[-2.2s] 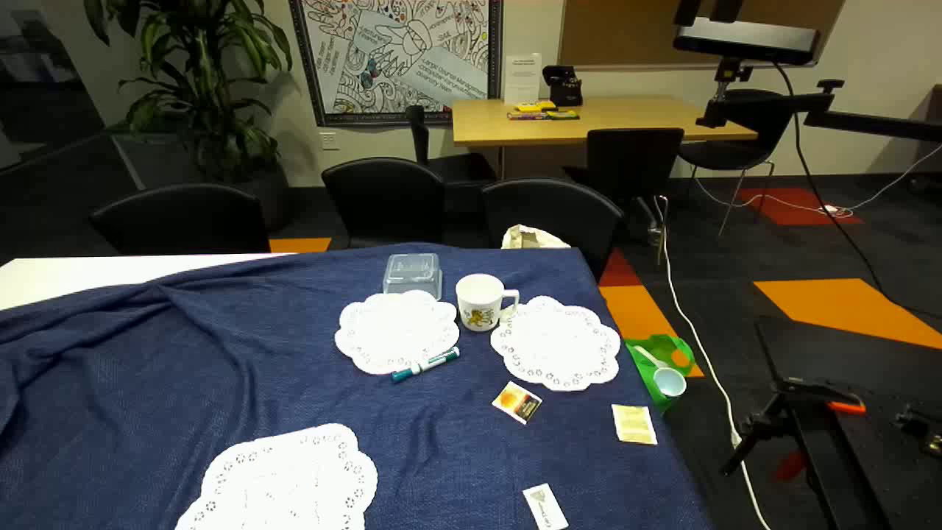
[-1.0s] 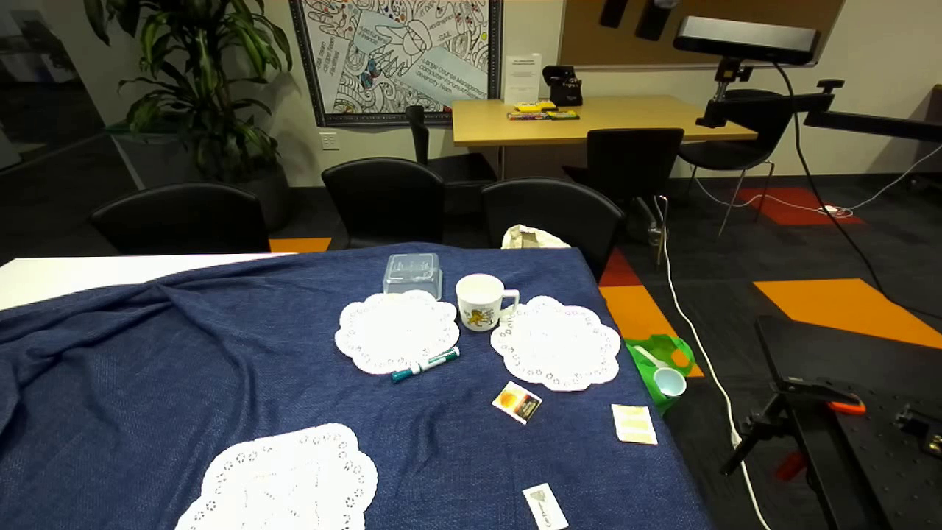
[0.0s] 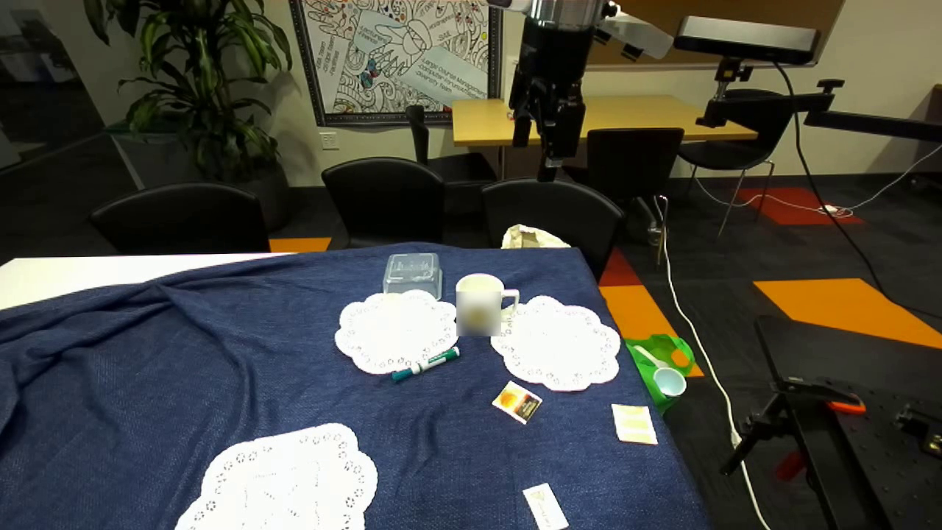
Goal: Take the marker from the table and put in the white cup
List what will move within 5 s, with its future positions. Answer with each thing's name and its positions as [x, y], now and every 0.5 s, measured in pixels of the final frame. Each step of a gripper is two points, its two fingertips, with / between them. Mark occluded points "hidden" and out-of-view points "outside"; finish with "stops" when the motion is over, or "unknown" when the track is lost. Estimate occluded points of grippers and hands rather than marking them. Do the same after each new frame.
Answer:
gripper: [518, 147]/[542, 179] [514, 148]/[537, 181] [507, 166]/[530, 198] [474, 220]/[498, 256] [477, 276]/[500, 311] [474, 285]/[495, 320] [462, 291]/[484, 328] [450, 316]/[470, 354] [438, 327]/[456, 363] [436, 343]/[448, 367] [436, 349]/[447, 370]

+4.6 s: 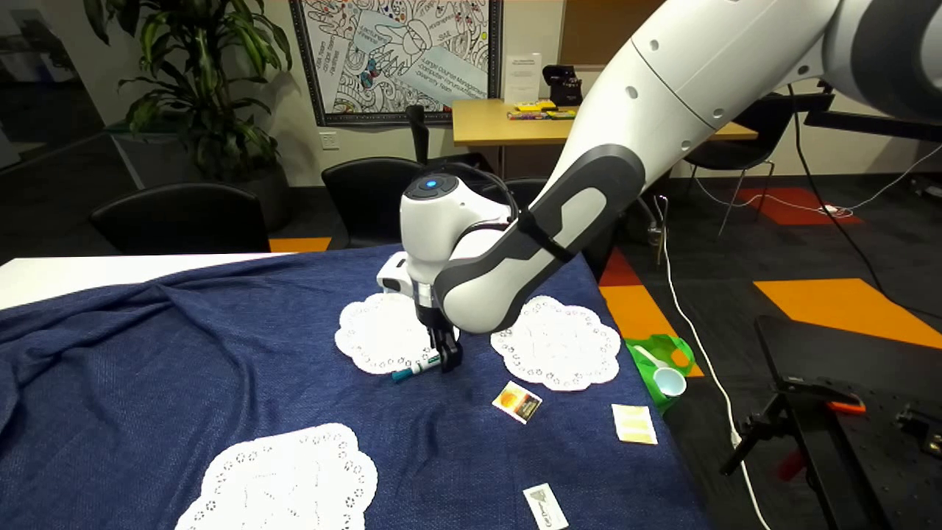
green and white marker: [425, 365] [425, 365] [425, 367] [423, 335] [437, 302] [440, 303] [441, 283] [443, 266] [446, 265] hidden hidden
gripper: [436, 345]/[447, 367] [437, 350]/[446, 369] [438, 355]/[442, 362] [436, 325]/[438, 333] [450, 294]/[451, 302] [454, 297]/[454, 306] [454, 278]/[452, 287] [453, 268]/[447, 276] [453, 270]/[446, 278] [454, 267]/[446, 272] [471, 258]/[462, 261]

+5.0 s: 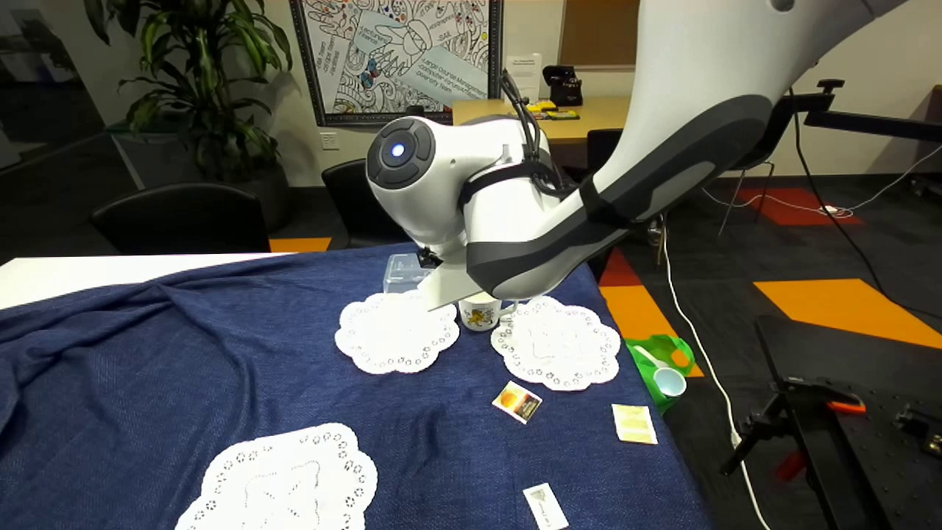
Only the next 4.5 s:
gripper: [471, 258]/[462, 261] [508, 246]/[498, 249] [497, 249]/[488, 250] [493, 257]/[484, 258] [485, 262]/[476, 262] [489, 271]/[480, 270] [496, 275]/[487, 274] [493, 276]/[476, 274] [499, 273]/[458, 269] [502, 242]/[457, 236]

